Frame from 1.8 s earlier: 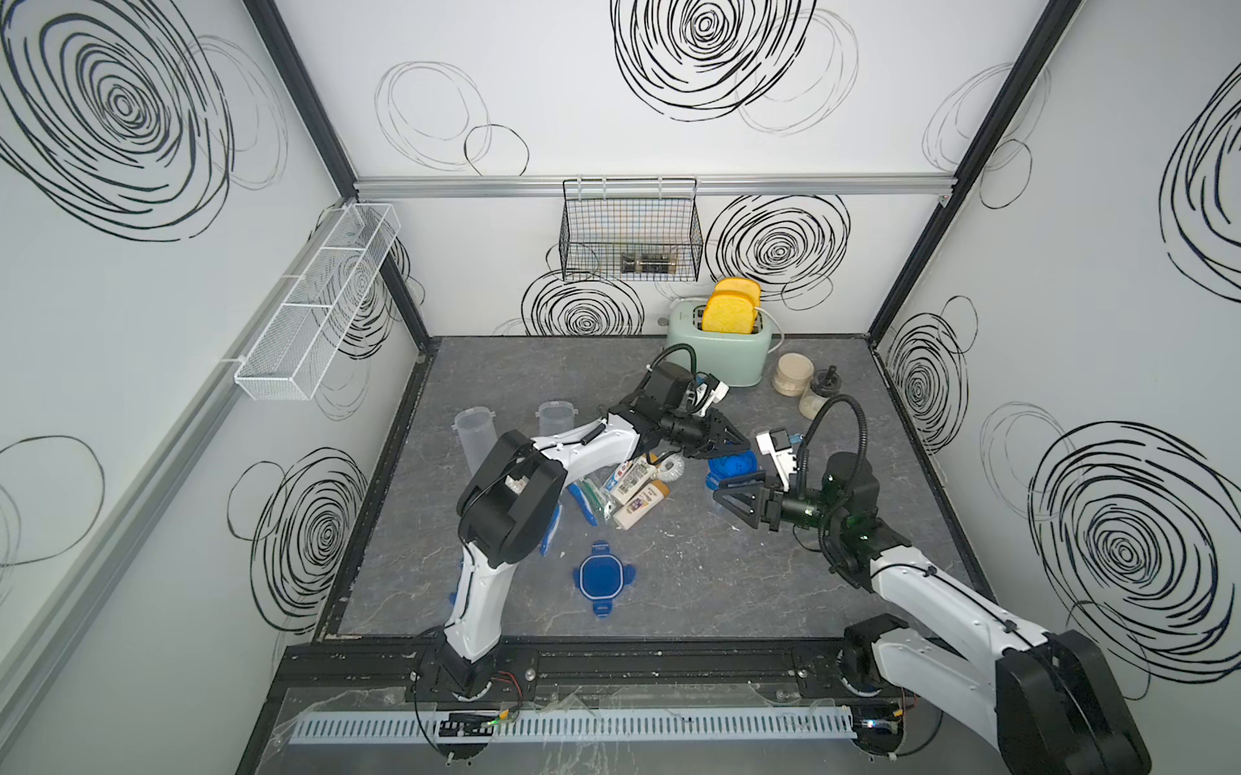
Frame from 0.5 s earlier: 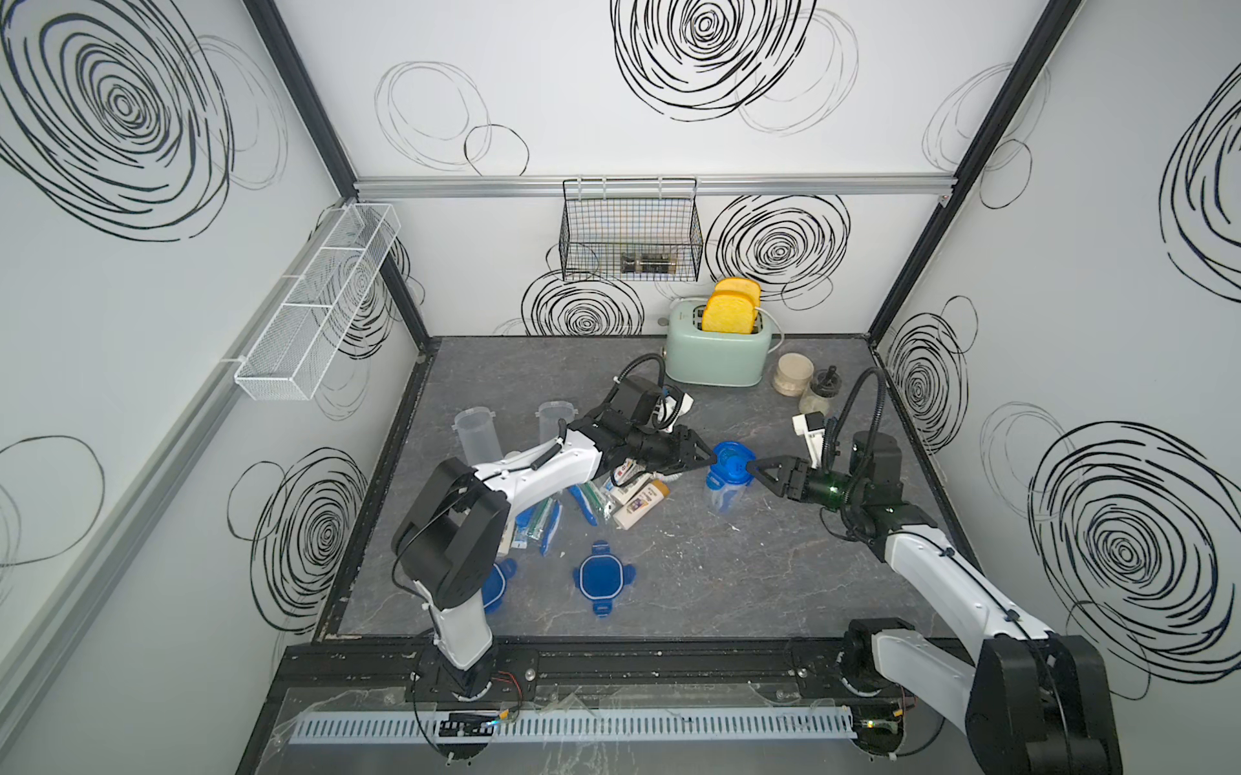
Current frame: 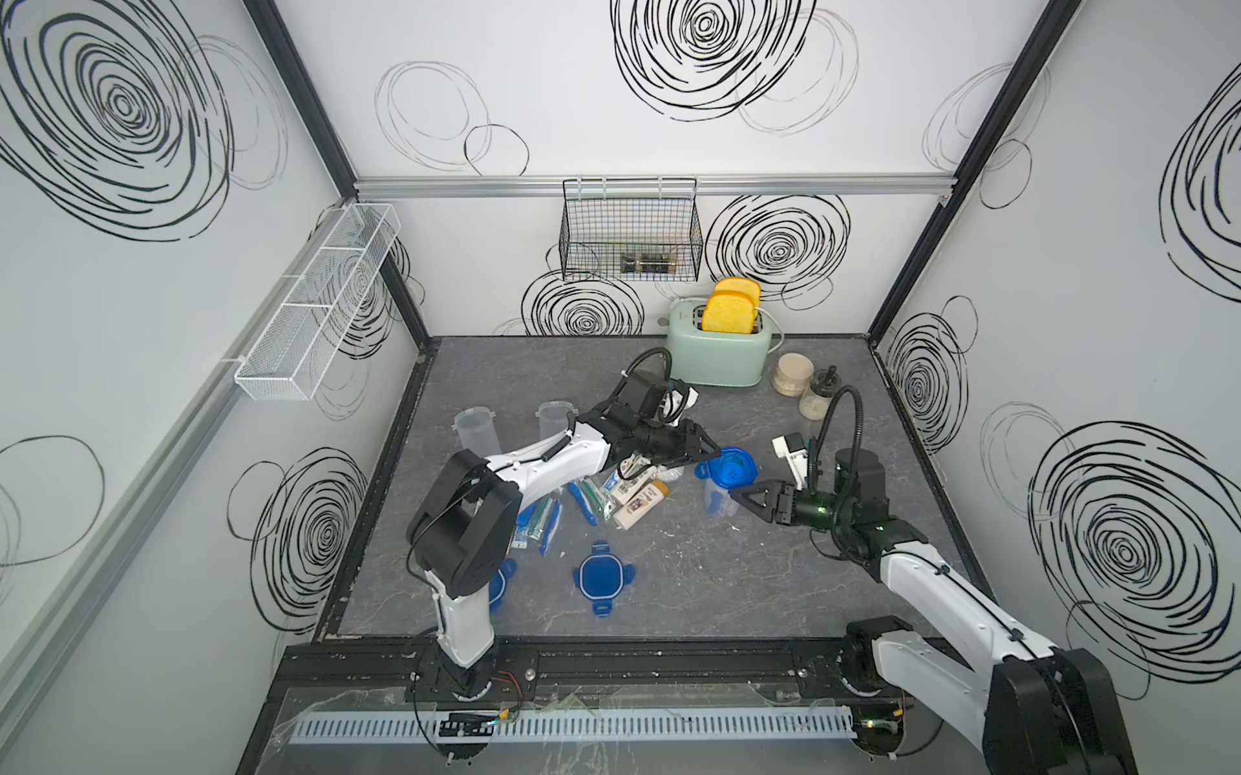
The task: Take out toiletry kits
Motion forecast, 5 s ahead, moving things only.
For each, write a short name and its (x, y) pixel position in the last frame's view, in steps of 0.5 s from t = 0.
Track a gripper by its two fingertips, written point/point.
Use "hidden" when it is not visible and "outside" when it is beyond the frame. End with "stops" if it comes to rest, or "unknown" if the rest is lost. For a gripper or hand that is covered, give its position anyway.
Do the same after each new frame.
left gripper: (719, 449)/(712, 457) (717, 444)/(712, 451) (752, 455)/(747, 465) (760, 465)/(754, 473) stops
right gripper: (729, 494)/(735, 486) (723, 506)/(731, 498) (731, 512)/(737, 504) (735, 513)/(741, 506) (734, 513)/(740, 505) (729, 512)/(735, 504) (719, 513)/(727, 504) (712, 510)/(719, 502) stops

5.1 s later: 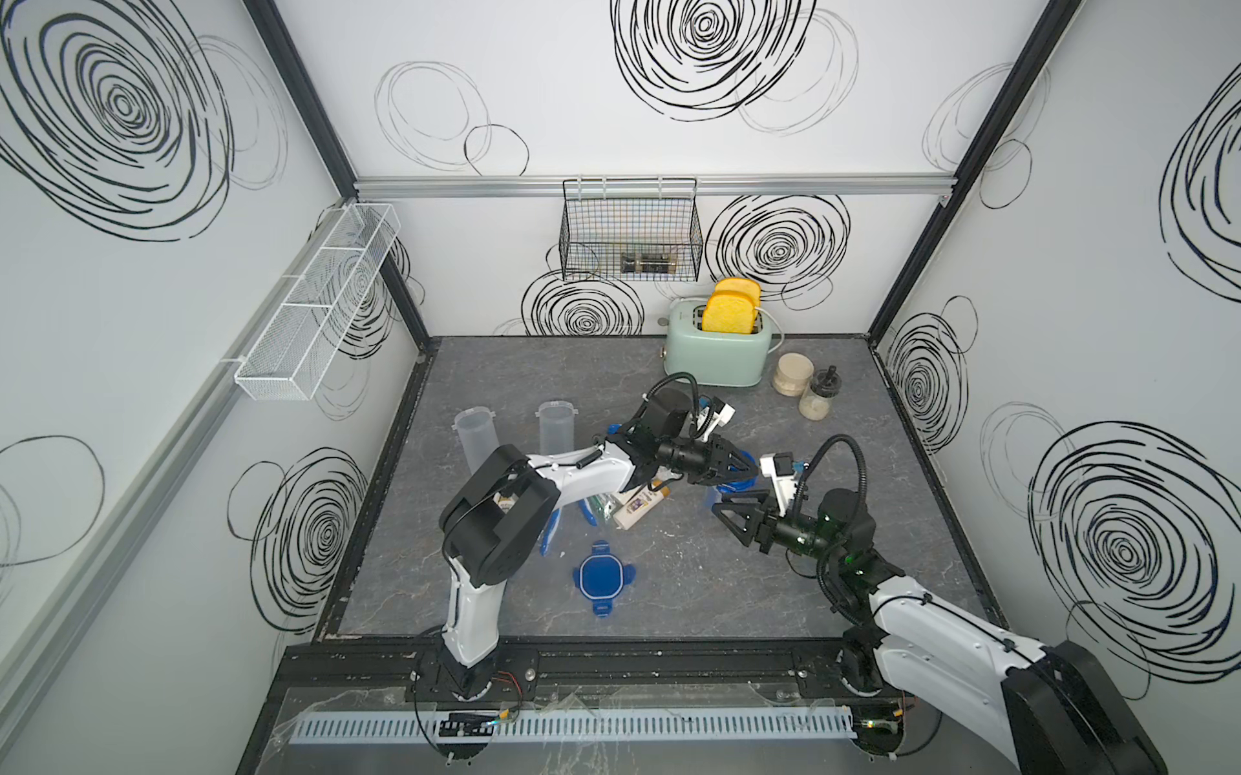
left gripper: (758, 467)/(752, 477) (758, 467)/(752, 475) (758, 467)/(752, 475) (758, 467)/(752, 475) (758, 467)/(752, 475) (753, 457)/(748, 465) (726, 455)/(720, 463) (716, 454)/(710, 462) (712, 452)/(707, 460) (709, 450)/(703, 458) (739, 459)/(733, 467)
right gripper: (710, 510)/(721, 494) (715, 506)/(725, 496) (713, 506)/(724, 495) (711, 507)/(721, 494) (708, 508)/(719, 492) (716, 500)/(729, 484) (747, 473)/(750, 462) (747, 477)/(749, 468) (738, 490)/(743, 482) (729, 503)/(736, 495) (730, 512)/(738, 504)

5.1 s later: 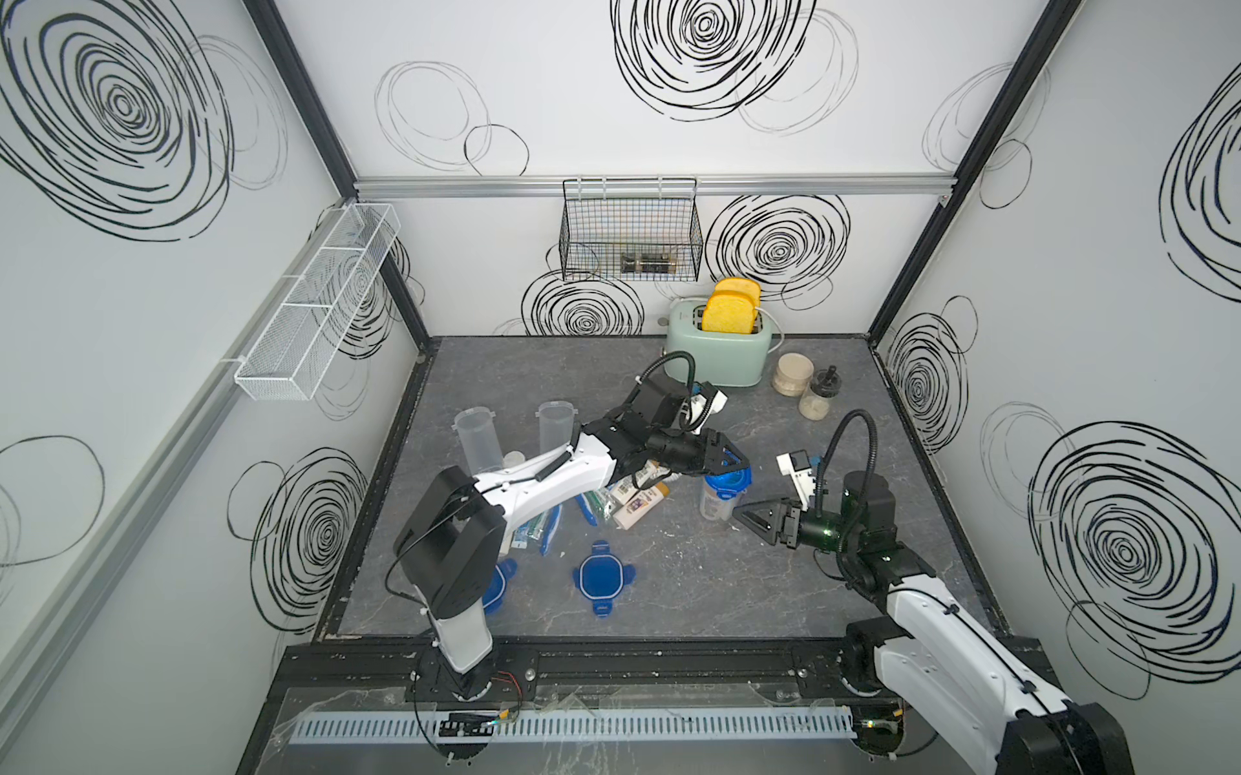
left gripper: (747, 461)/(741, 469) (747, 467)/(741, 475) (745, 465)/(739, 473) (745, 465)/(739, 473) (745, 465)/(739, 473) (746, 465)/(740, 473) (748, 465)/(742, 473) (734, 446)/(728, 454) (715, 421)/(709, 431) (710, 428)/(705, 438) (708, 443)/(703, 452)
right gripper: (731, 513)/(739, 506) (731, 515)/(739, 508) (725, 510)/(733, 502) (714, 512)/(721, 504) (714, 506)/(721, 498) (711, 506)/(719, 497) (705, 512)/(713, 497) (711, 505)/(719, 488) (720, 494)/(729, 479) (721, 485)/(730, 471) (721, 476)/(728, 465)

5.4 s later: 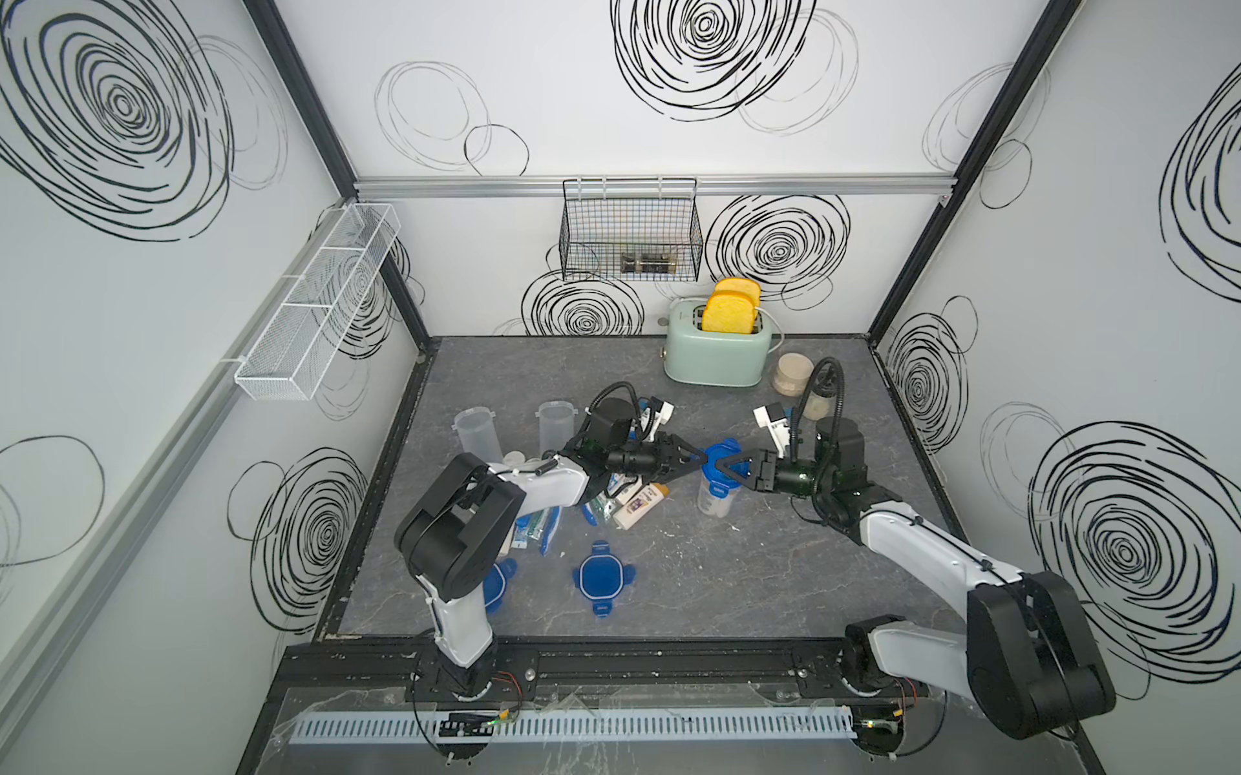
blue clip-on lid: (725, 463) (725, 463) (726, 464) (728, 466) (735, 468) (745, 496) (750, 521) hidden hidden hidden (710, 566)
left gripper: (706, 455)/(702, 463) (704, 453)/(700, 461) (703, 452)/(699, 460) (709, 451)/(705, 459) (727, 451)/(722, 459) (747, 482)/(740, 491) (749, 536)/(740, 547) (733, 597)/(723, 606) (724, 594)/(715, 605) (696, 567)/(684, 584) (638, 501)/(620, 533)
right gripper: (721, 469)/(727, 459) (720, 469)/(726, 459) (720, 468)/(726, 458) (726, 463)/(732, 454) (742, 454)/(745, 446) (759, 448)/(762, 441) (769, 448)/(773, 442) (772, 453)/(776, 448) (771, 458)/(776, 451) (757, 476)/(770, 464) (724, 512)/(755, 491)

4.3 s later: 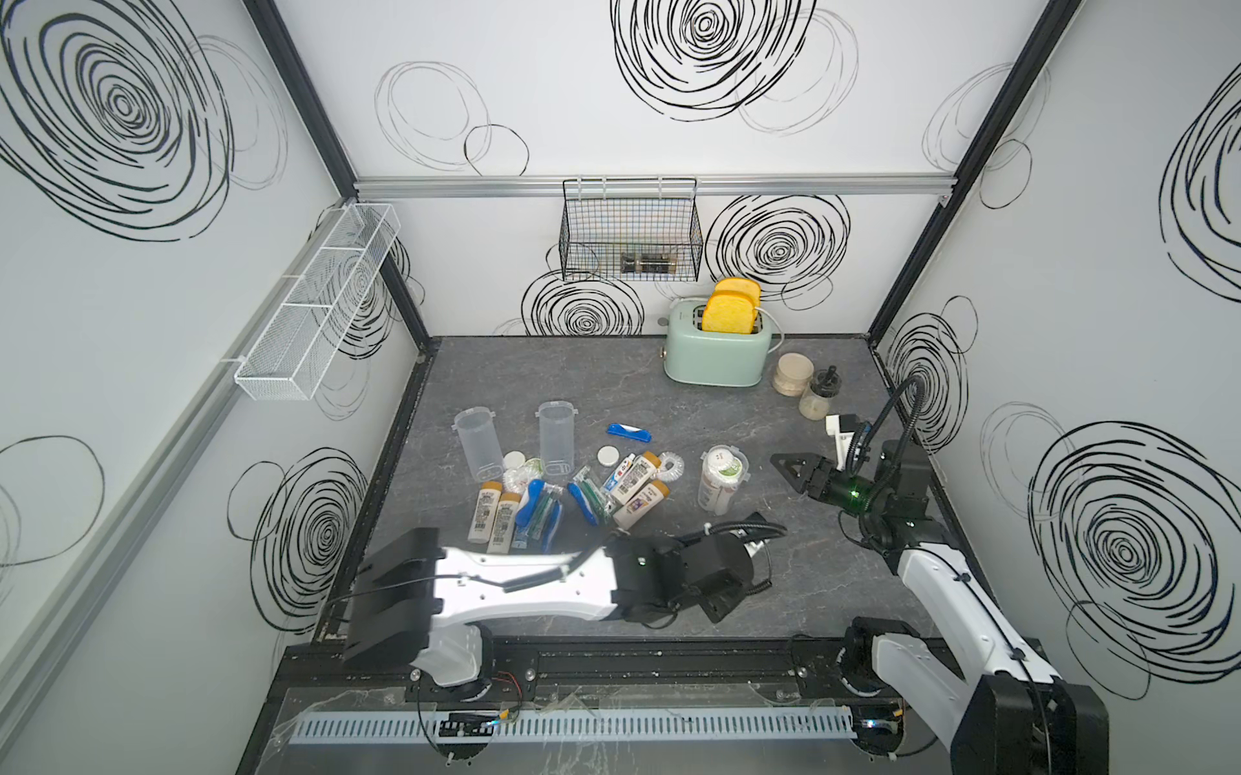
clear container with toiletries: (719, 480) (719, 480) (719, 480) (718, 479) (718, 479) (713, 473) (716, 466) (722, 459) (720, 485) (714, 511) (710, 515)
small white round jar: (719, 461) (719, 461) (719, 461) (717, 459) (716, 458) (711, 452) (716, 442) (725, 430) (722, 449) (719, 469) (717, 459)
round green-and-white soap: (729, 469) (729, 469) (729, 468) (728, 467) (727, 465) (724, 460) (729, 449) (739, 437) hidden hidden hidden
left gripper: (719, 593)/(710, 604) (661, 527)/(646, 554) (627, 491)/(607, 526) (628, 498)/(606, 534) (630, 504)/(605, 541) stops
right gripper: (770, 461)/(776, 453) (737, 497)/(761, 480) (714, 518)/(750, 495) (706, 514)/(743, 491) (698, 510)/(736, 487) (692, 493)/(734, 475) (695, 481)/(738, 466) (702, 474)/(745, 459) (703, 496)/(741, 484) (698, 519)/(733, 510) (698, 519)/(731, 510)

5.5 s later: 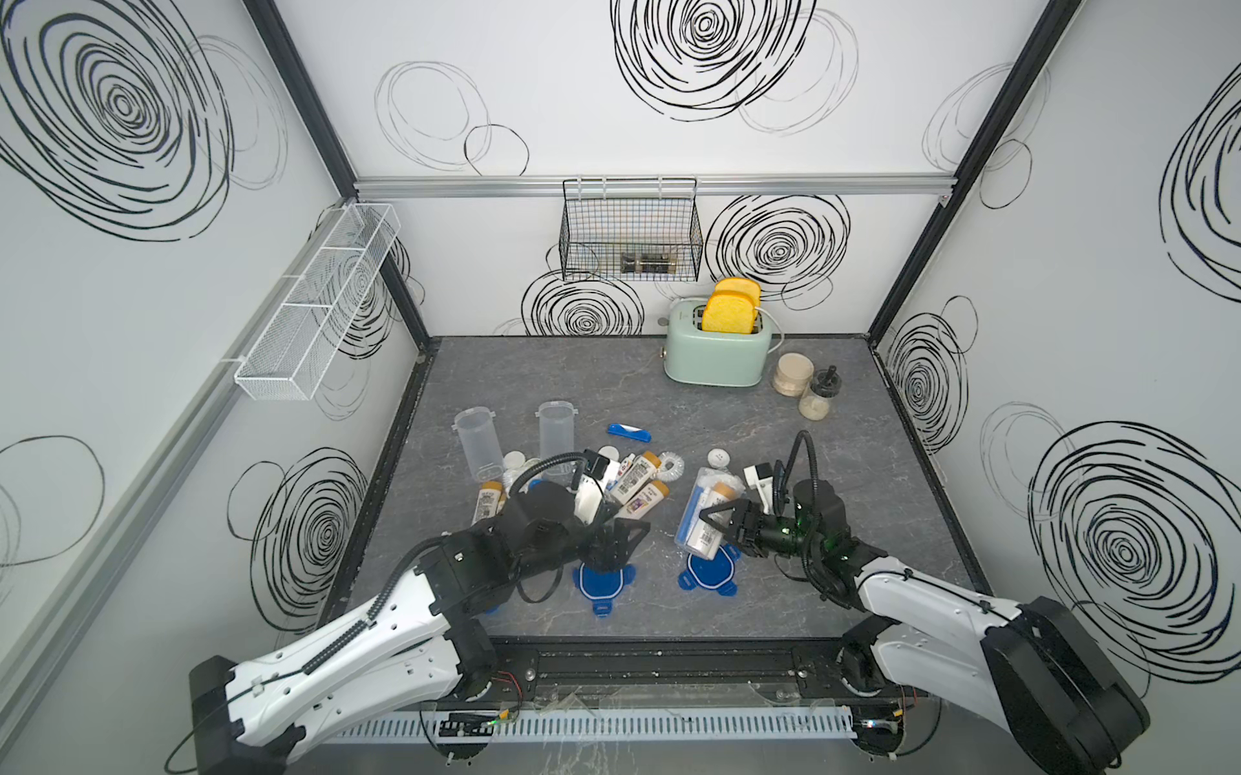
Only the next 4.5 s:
left gripper: (650, 523)/(626, 560) (698, 562)/(673, 603) (710, 560)/(681, 591) (719, 553)/(684, 584) (716, 548)/(679, 575) (708, 552)/(673, 575) (704, 550)/(671, 570) (703, 543)/(671, 559) (701, 538)/(670, 551) (700, 536)/(669, 548)
right gripper: (698, 513)/(731, 506) (700, 513)/(731, 506) (700, 513)/(731, 506) (700, 513)/(731, 506) (700, 513)/(731, 506) (708, 513)/(733, 504) (716, 504)/(735, 496) (712, 490)/(733, 486) (707, 482)/(728, 480) (703, 482)/(723, 479)

